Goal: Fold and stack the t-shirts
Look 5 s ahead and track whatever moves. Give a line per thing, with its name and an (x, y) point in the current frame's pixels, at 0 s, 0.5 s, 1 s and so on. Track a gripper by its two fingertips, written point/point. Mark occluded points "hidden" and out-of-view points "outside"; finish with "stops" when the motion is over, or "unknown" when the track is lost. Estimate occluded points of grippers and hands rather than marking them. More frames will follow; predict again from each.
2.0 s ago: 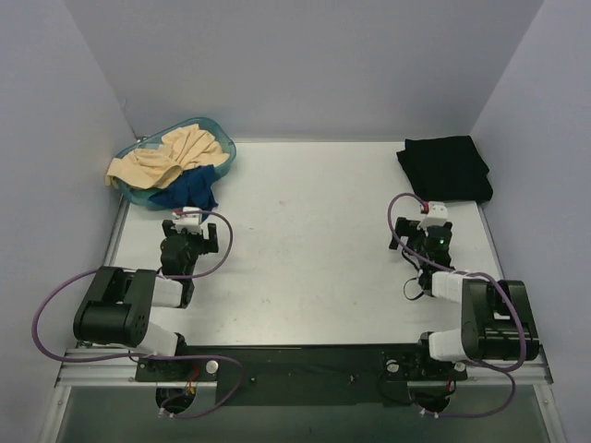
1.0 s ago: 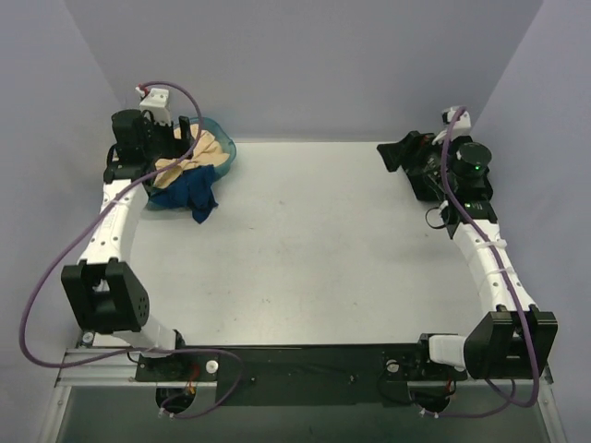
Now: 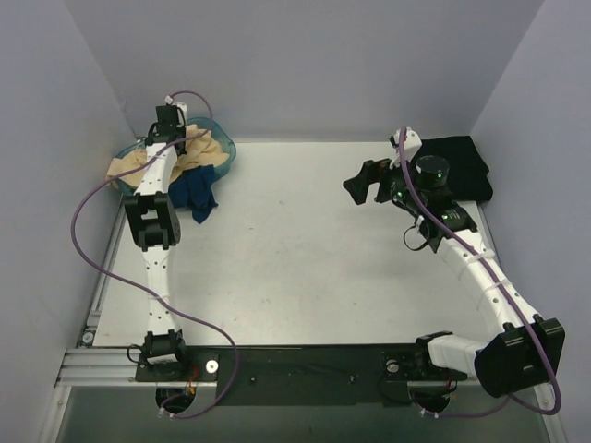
pale yellow t-shirt: (169, 157) (173, 139) (191, 66) (317, 215) (320, 226) (326, 224) (356, 202) (356, 202) (351, 196) (326, 196) (310, 230)
robot's left gripper: (173, 151)/(174, 151) (157, 101)/(157, 101) (188, 7)/(188, 7) (305, 151)/(305, 151) (321, 167)/(335, 178) (243, 145)/(262, 149) (231, 155)/(250, 162) (228, 163)/(247, 169) (227, 162)/(247, 168) (200, 130)/(223, 137) (228, 155)/(241, 165)
robot's right gripper: (344, 182)/(374, 173) (338, 176)/(369, 163) (331, 163)/(361, 146) (360, 172)/(391, 159) (351, 226)/(380, 219) (351, 256)/(354, 255) (368, 172)/(389, 169) (354, 234)/(376, 235) (350, 248)/(353, 248) (329, 103)/(331, 103) (390, 177)/(391, 178)

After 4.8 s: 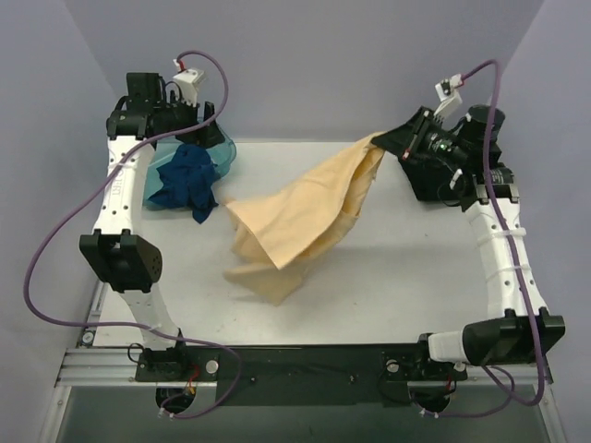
pale yellow t-shirt: (300, 219) (331, 251) (337, 245) (338, 229) (329, 152) (339, 170) (328, 202) (327, 203) (329, 202) (320, 224) (304, 238)
robot's left gripper: (206, 131)/(225, 139) (260, 231)/(263, 243) (242, 259)/(236, 275) (248, 247)/(248, 247) (171, 80)/(171, 80) (164, 101)/(164, 101) (222, 204)/(222, 204) (220, 205)/(220, 205) (216, 203)/(216, 203) (173, 196)/(173, 196) (127, 161)/(127, 161)
robot's right gripper: (374, 139)/(376, 140) (399, 203)/(401, 204) (399, 205)/(400, 206) (401, 198)/(402, 199) (441, 102)/(443, 103) (451, 138)/(452, 139) (384, 180)/(391, 185) (383, 240)/(414, 246) (381, 263)/(383, 263) (434, 216)/(437, 217) (468, 227)/(472, 227)

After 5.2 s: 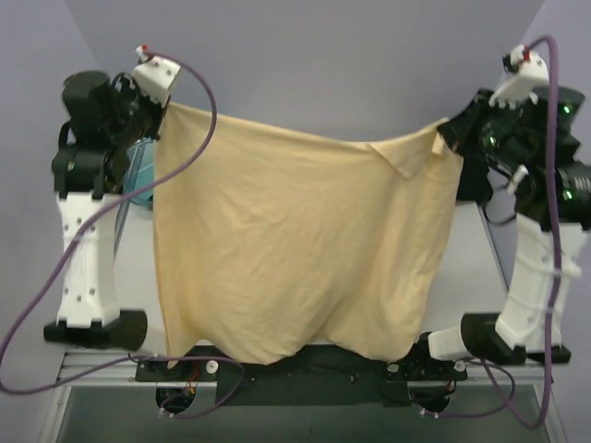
pale yellow t-shirt: (295, 238) (314, 111) (326, 137) (326, 203) (317, 229) (316, 233) (319, 224) stops
robot's left gripper: (162, 101)/(162, 101) (156, 14)/(156, 14) (172, 118)/(172, 118) (204, 286)/(204, 286) (197, 302)/(197, 302) (206, 253)/(206, 253) (201, 237)/(201, 237) (207, 235)/(207, 235) (202, 216)/(213, 227) (210, 263)/(214, 281) (214, 267)/(214, 270)
robot's right gripper: (441, 123)/(444, 123) (480, 7)/(482, 8) (451, 148)/(454, 149) (393, 316)/(395, 317) (395, 324)/(397, 325) (391, 268)/(394, 268) (389, 232)/(392, 232) (393, 226)/(395, 225) (393, 213)/(412, 213) (429, 259)/(443, 273) (424, 273)/(426, 276)

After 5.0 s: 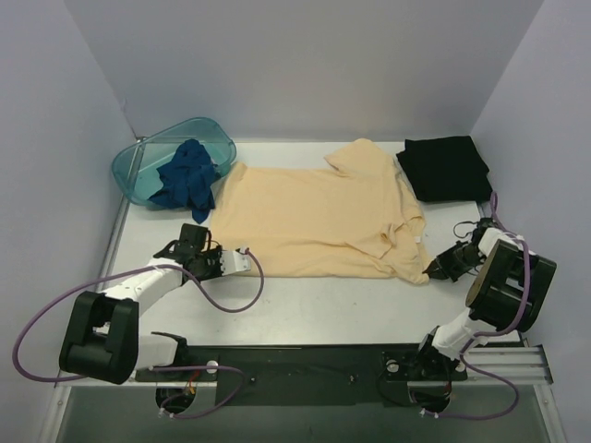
pale yellow t-shirt: (319, 221) (323, 233) (323, 253) (324, 257) stops
robot's left gripper: (214, 268)/(214, 269) (210, 283)/(210, 283) (206, 292)/(203, 318) (222, 265)/(226, 287) (318, 276)/(315, 290) (372, 291)/(367, 307) (388, 284)/(384, 299) (386, 292)/(386, 293) (389, 278)/(389, 278) (370, 253)/(370, 253) (358, 246)/(358, 246)
robot's right gripper: (424, 273)/(426, 276) (445, 274)/(446, 276) (449, 293)/(451, 309) (432, 245)/(443, 257) (398, 272)/(407, 282) (394, 260)/(402, 270) (395, 263)/(396, 265) (398, 260)/(400, 262) (405, 256)/(406, 258) (406, 262)/(416, 273) (396, 268)/(399, 270)

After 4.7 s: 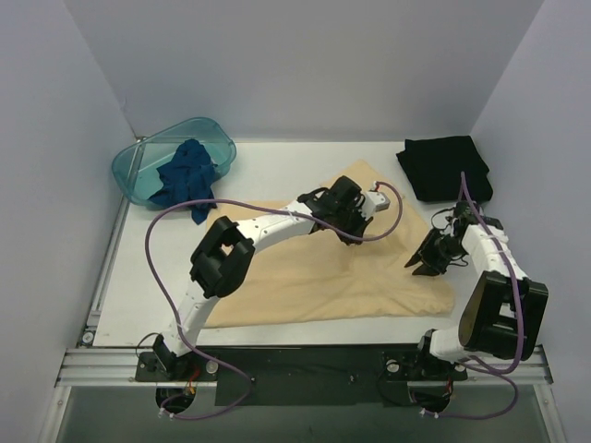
robot's left gripper: (362, 242)/(362, 242) (350, 246)/(352, 248) (325, 226)/(332, 232) (235, 295)/(234, 314) (218, 308)/(218, 308) (230, 304)/(219, 330) (220, 219)/(221, 236) (234, 188)/(246, 201) (232, 189)/(241, 203) (233, 188)/(239, 202) (228, 198)/(231, 210)
robot's right gripper: (406, 267)/(412, 272) (402, 266)/(405, 267) (424, 277)/(426, 278) (417, 292)/(418, 294) (424, 301)/(425, 303) (445, 295)/(447, 300) (416, 158)/(434, 167) (374, 178)/(395, 182) (377, 185)/(400, 185) (385, 190)/(387, 190) (385, 189)/(387, 189)

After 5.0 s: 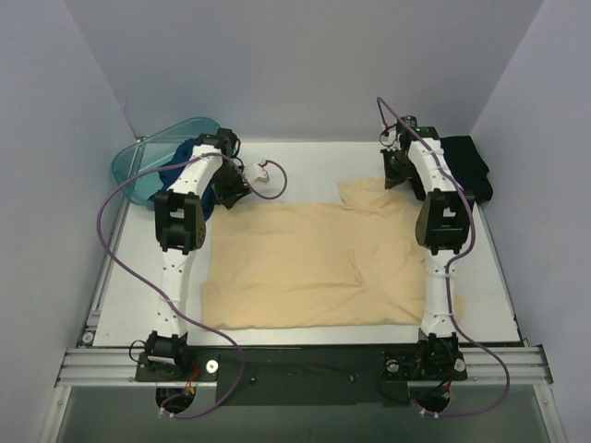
pale yellow t-shirt: (330, 261) (327, 262) (323, 266) (325, 278) (326, 283) (326, 284) (326, 284) (326, 284) (326, 284) (326, 284) (307, 273)
robot's left gripper: (228, 198)/(230, 208) (230, 207)/(230, 207) (231, 193)/(231, 193) (218, 245)/(218, 245) (216, 267)/(216, 267) (216, 255)/(216, 255) (221, 249)/(220, 260) (254, 224)/(256, 230) (327, 231)/(330, 236) (225, 250)/(227, 252) (215, 283)/(216, 286)
robot's right gripper: (385, 188)/(387, 188) (391, 186)/(393, 186) (410, 209)/(412, 209) (410, 264)/(413, 265) (410, 278)/(412, 278) (414, 282)/(416, 283) (412, 277)/(428, 281) (424, 267)/(435, 275) (431, 276)/(439, 285) (417, 260)/(419, 262) (375, 214)/(376, 215)

